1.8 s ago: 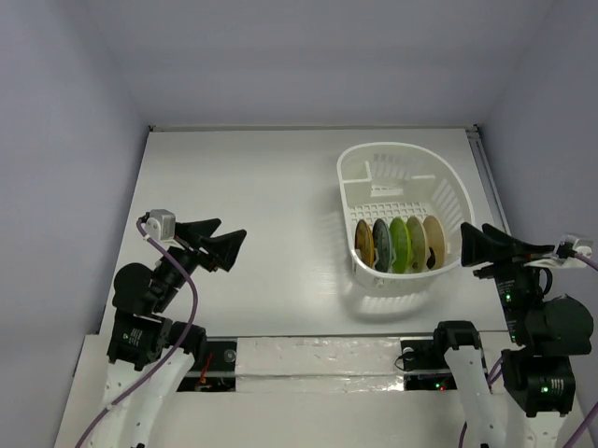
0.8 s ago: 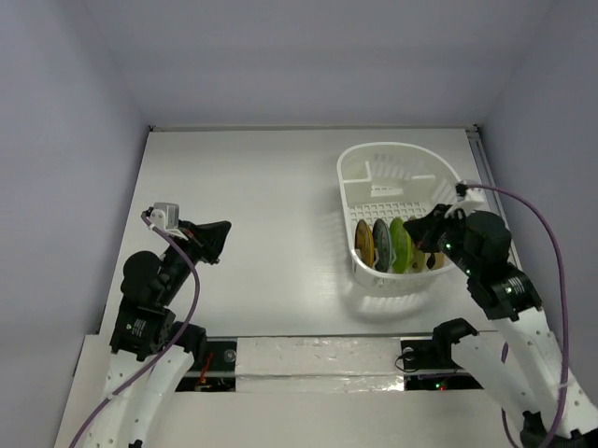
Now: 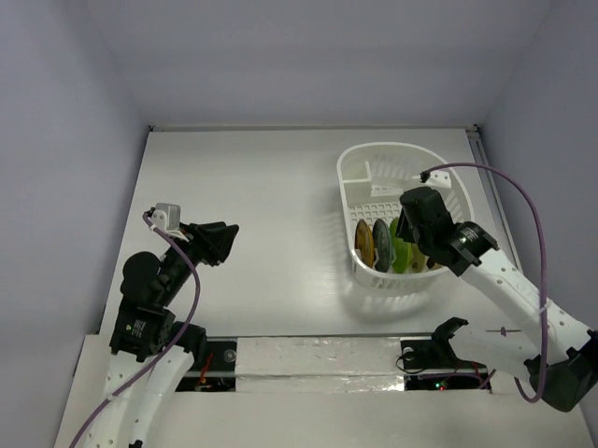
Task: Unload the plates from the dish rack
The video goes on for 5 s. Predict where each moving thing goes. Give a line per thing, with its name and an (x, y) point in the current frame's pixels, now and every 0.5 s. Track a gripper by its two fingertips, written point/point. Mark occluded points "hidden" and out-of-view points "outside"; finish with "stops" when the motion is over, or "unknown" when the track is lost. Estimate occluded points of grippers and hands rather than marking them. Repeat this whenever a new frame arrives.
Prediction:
green plate: (400, 245) (400, 245) (400, 245) (400, 244) (397, 235) (396, 213) (369, 202) (307, 217) (268, 230) (272, 235) (273, 235)
right gripper: (396, 235)/(407, 236) (394, 236)/(406, 237) (392, 237)/(404, 238) (393, 235)/(402, 236) (394, 226)/(400, 227) (400, 210)/(405, 212) (379, 203)/(384, 206) (320, 215)/(324, 218) (284, 230)/(287, 234) (324, 223)/(328, 233) (378, 212)/(383, 227)

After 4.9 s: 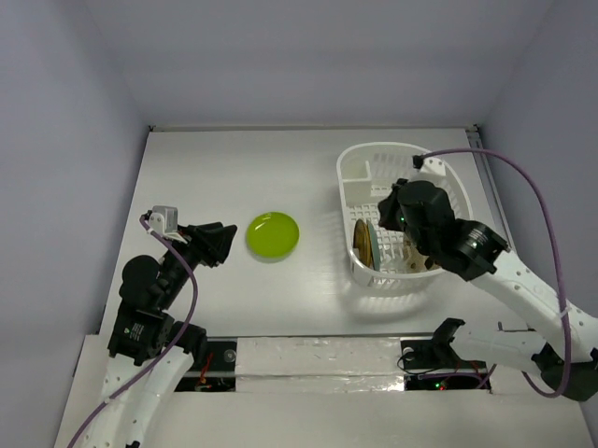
blue patterned plate: (373, 245) (373, 245) (373, 245) (376, 245) (380, 241) (383, 230) (367, 195) (301, 202) (266, 227) (267, 236) (267, 239)
left gripper: (221, 223)/(236, 226) (221, 224)/(236, 227) (221, 224)/(236, 228) (221, 224)/(236, 228) (221, 224)/(236, 228) (221, 224)/(236, 228) (218, 223)/(234, 226) (210, 223)/(226, 224) (205, 224)/(221, 223) stops
right gripper: (379, 207)/(383, 224) (373, 229)/(381, 239) (367, 251)/(379, 254) (371, 250)/(380, 252) (376, 245)/(381, 246) (378, 236)/(384, 237) (374, 207)/(378, 210) (314, 208)/(318, 212) (280, 227)/(284, 231) (279, 239)/(287, 241) (296, 226)/(303, 232)

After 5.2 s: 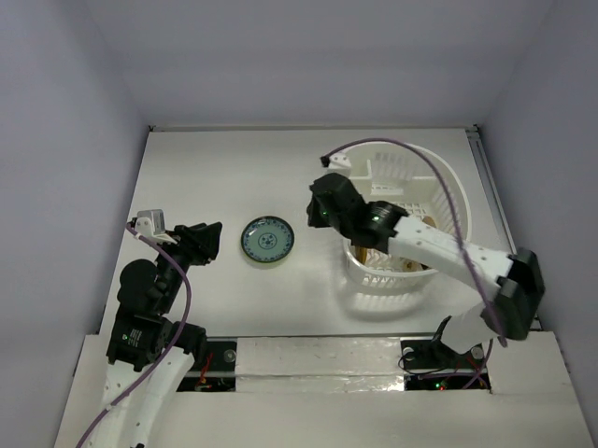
yellow patterned plate: (360, 242) (360, 242) (360, 241) (367, 230) (362, 214) (300, 212) (265, 224) (267, 238) stops
right gripper: (308, 216)/(313, 225) (335, 234)/(343, 239) (356, 247)/(366, 249) (363, 237)/(369, 238) (360, 222)/(365, 224) (308, 215)/(313, 219) (277, 222)/(281, 227) (270, 240)/(284, 245) (290, 241)/(303, 243) (386, 223)/(398, 230) (402, 234)/(414, 236)

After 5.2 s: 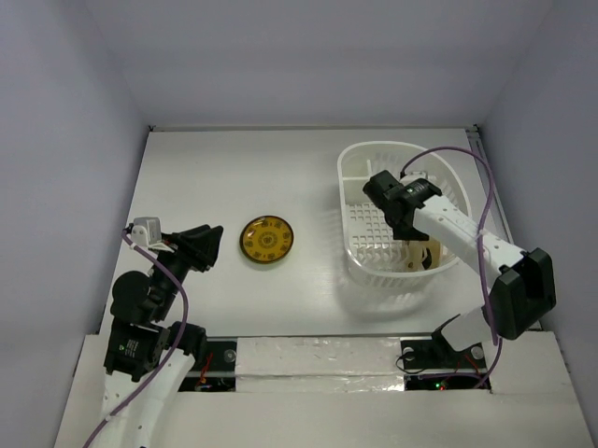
cream plate with small floral motifs: (412, 244) (407, 240) (404, 233) (397, 217) (344, 193) (261, 218) (257, 236) (262, 239) stops
cream plate with black patch: (429, 243) (420, 241) (416, 240) stops
right gripper: (406, 238)/(418, 239) (403, 234)/(410, 234) (401, 226)/(407, 226) (397, 212)/(402, 214) (358, 202)/(363, 206) (280, 218)/(284, 223) (275, 236)/(279, 240) (286, 238)/(299, 241) (346, 221)/(359, 227) (403, 227)/(422, 233) (407, 231)/(422, 231)

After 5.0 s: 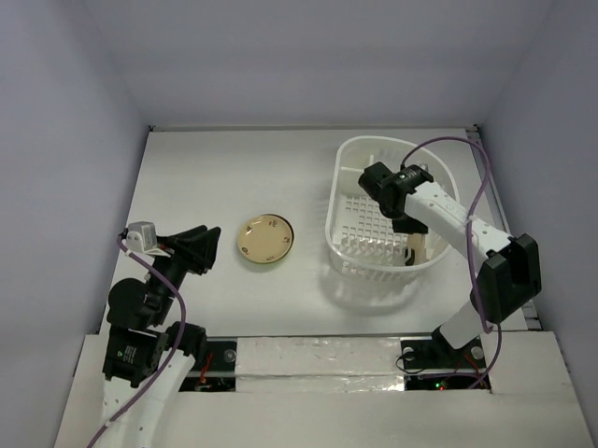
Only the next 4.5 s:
cream plate with black patch: (415, 240) (406, 231) (409, 223) (399, 195) (330, 166) (257, 211) (263, 232) (263, 240) stops
white plastic dish rack: (392, 208) (384, 199) (384, 199) (384, 199) (384, 199) (384, 199) (384, 199) (387, 199) stops
left gripper: (205, 226)/(220, 228) (205, 226)/(220, 228) (205, 226)/(220, 228) (204, 226)/(219, 228) (203, 226)/(218, 227) (200, 225)/(216, 226) (201, 224)/(217, 225) (201, 224)/(218, 225) (192, 221)/(218, 222) (160, 213)/(197, 212)
right gripper: (407, 231)/(422, 231) (405, 225)/(411, 226) (405, 214)/(411, 215) (398, 192)/(404, 194) (354, 178)/(357, 184) (276, 213)/(281, 217) (275, 231)/(281, 235) (273, 246)/(284, 247) (323, 230)/(332, 230) (437, 203)/(443, 202)

